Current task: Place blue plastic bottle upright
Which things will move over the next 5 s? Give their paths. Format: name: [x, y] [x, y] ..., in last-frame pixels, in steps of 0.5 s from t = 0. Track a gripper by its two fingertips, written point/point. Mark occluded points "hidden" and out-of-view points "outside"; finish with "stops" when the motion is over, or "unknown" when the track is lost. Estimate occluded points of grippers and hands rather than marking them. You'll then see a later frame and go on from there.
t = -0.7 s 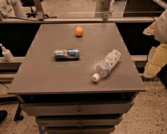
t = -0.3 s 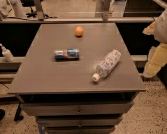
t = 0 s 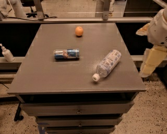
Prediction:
clear plastic bottle with blue and white label: [108, 64] [108, 64] [108, 64] [108, 64] [108, 64] [107, 64] [106, 63] [106, 60] [109, 56] [109, 51] [104, 44]
robot gripper with yellow fingers: [136, 33]/[141, 76] [120, 37]/[134, 76] [105, 40]/[126, 75] [94, 43]/[118, 75] [90, 47]/[116, 77] [90, 52]/[114, 77] [95, 57]/[109, 72] [97, 58]/[108, 69] [100, 53]/[109, 65] [102, 45]/[107, 57] [99, 37]/[100, 48]

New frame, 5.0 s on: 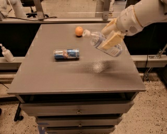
clear plastic bottle with blue and white label: [104, 44] [99, 40] [101, 38] [105, 38] [109, 41] [111, 44] [111, 45] [112, 45] stops
robot gripper with yellow fingers: [99, 37]/[100, 48] [96, 33]/[96, 43] [99, 32]/[98, 42] [104, 34]/[102, 43] [109, 37]/[106, 46] [111, 39]/[108, 48] [112, 40]/[108, 49] [115, 39]/[108, 50] [124, 38]/[108, 55] [134, 35]/[116, 61] [149, 31]/[131, 62]

